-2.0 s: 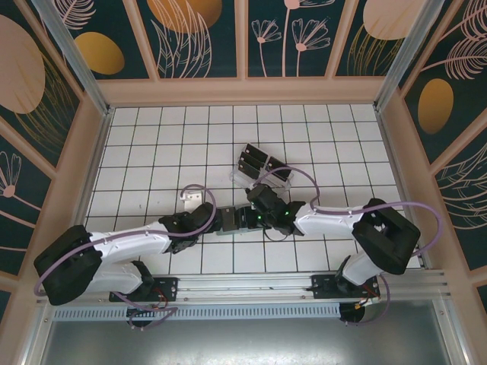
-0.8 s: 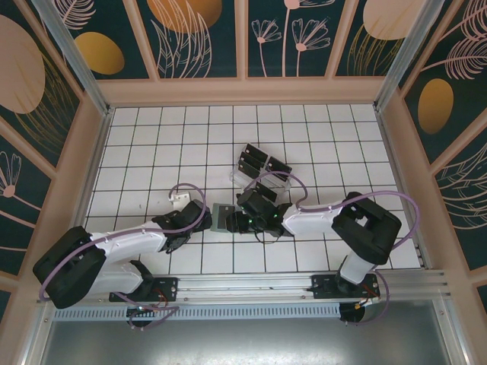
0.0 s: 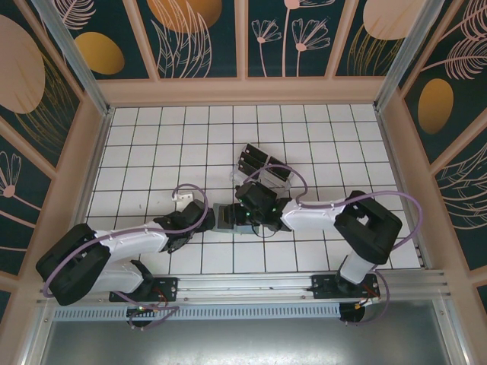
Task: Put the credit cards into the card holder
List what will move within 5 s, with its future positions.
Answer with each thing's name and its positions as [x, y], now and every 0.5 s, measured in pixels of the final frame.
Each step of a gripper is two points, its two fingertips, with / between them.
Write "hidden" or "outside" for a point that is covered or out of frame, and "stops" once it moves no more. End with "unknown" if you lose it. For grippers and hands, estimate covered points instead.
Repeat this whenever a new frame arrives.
robot's left gripper: [182, 218]/[207, 214] [181, 218]/[207, 213] [181, 217]/[206, 213] [181, 217]/[206, 213] [181, 217]/[207, 212] [181, 217]/[207, 212] [181, 217]/[207, 212] [181, 217]/[207, 212] [181, 217]/[206, 212] [181, 207]/[208, 203] [185, 205]/[211, 201]
robot's right gripper: [227, 215]/[236, 214] [227, 217]/[237, 217] [225, 216]/[234, 216] [224, 216]/[233, 215] [225, 215]/[234, 215] [226, 216]/[235, 216] [227, 217]/[236, 218] [223, 215]/[232, 215] [229, 205]/[239, 205] [238, 204]/[248, 203] [238, 208]/[248, 206]

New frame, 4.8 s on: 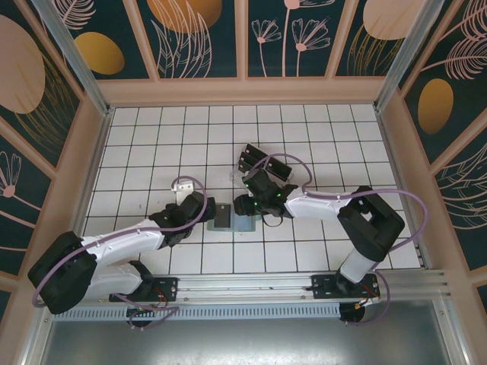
robot's left gripper: [181, 204]/[208, 201] [188, 204]/[214, 201] [192, 208]/[216, 208] [198, 213]/[223, 216] [204, 214]/[228, 219] [206, 216]/[231, 221] [205, 217]/[230, 222] stops

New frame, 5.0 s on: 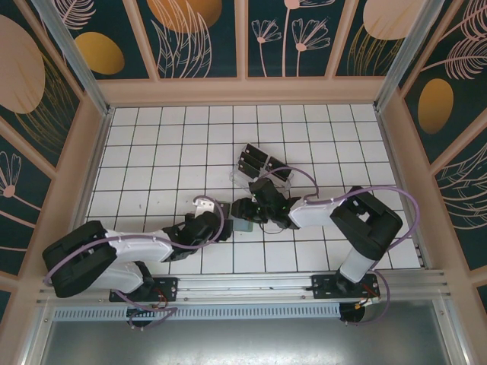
black credit card: [221, 214] [216, 215] [210, 215] hidden hidden hidden hidden hidden hidden hidden hidden
robot's left gripper: [202, 216]/[228, 220] [187, 209]/[214, 207] [180, 209]/[207, 204] [184, 204]/[211, 201] [188, 190]/[215, 187] [190, 191]/[217, 188] stops
robot's right gripper: [233, 210]/[242, 213] [222, 201]/[231, 203] [211, 200]/[220, 202] [233, 173]/[243, 174] [250, 185]/[258, 183] [260, 178]/[269, 177] [260, 182]/[269, 180] [263, 189]/[270, 187] [263, 182]/[270, 178] [264, 184]/[272, 180] [265, 188]/[270, 185]

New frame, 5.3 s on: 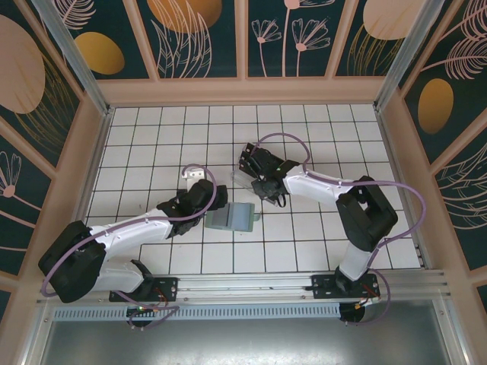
black credit card: [268, 191] [268, 191] [268, 191] [266, 192] [256, 196] [241, 200] [231, 205] [240, 211] [252, 206] [244, 209] [237, 212]
robot's left gripper: [193, 191]/[220, 188] [193, 191]/[220, 188] [193, 191]/[220, 188] [193, 191]/[220, 188] [194, 192]/[221, 189] [193, 192]/[220, 189] [187, 195]/[213, 192] [186, 197]/[213, 194] [188, 199]/[215, 197] [185, 207]/[212, 206] [183, 211]/[210, 209]
robot's right gripper: [264, 188]/[267, 186] [262, 190]/[266, 188] [263, 190]/[267, 188] [262, 192]/[266, 190] [263, 190]/[264, 190] [253, 177]/[253, 177] [234, 203]/[234, 203] [241, 209]/[241, 209] [256, 200]/[256, 200] [246, 202]/[246, 202] [244, 210]/[244, 210]

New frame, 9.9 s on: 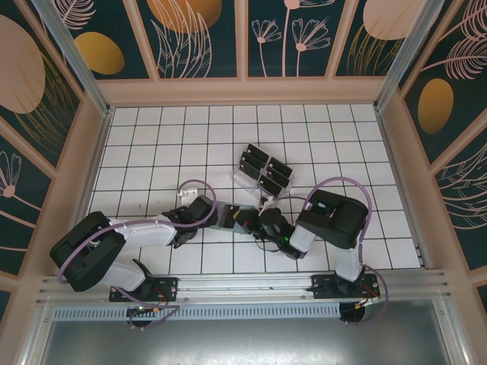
green card holder: [230, 217] [228, 217] [228, 216] [227, 216] [227, 215] [227, 215] [227, 215] [228, 214] [236, 214] stops
black credit card: [230, 217] [224, 215] [223, 215] [222, 215] [220, 215] [218, 214] [217, 214] [218, 214] [228, 215] stops
robot's right gripper: [236, 215]/[236, 215] [230, 211]/[231, 213] [228, 209]/[233, 211] [228, 210]/[234, 212] [232, 212]/[233, 213] [226, 211]/[227, 211] [226, 207]/[232, 209] [232, 211]/[238, 213] [247, 208]/[253, 209] [237, 202]/[242, 203] [235, 206]/[241, 206]

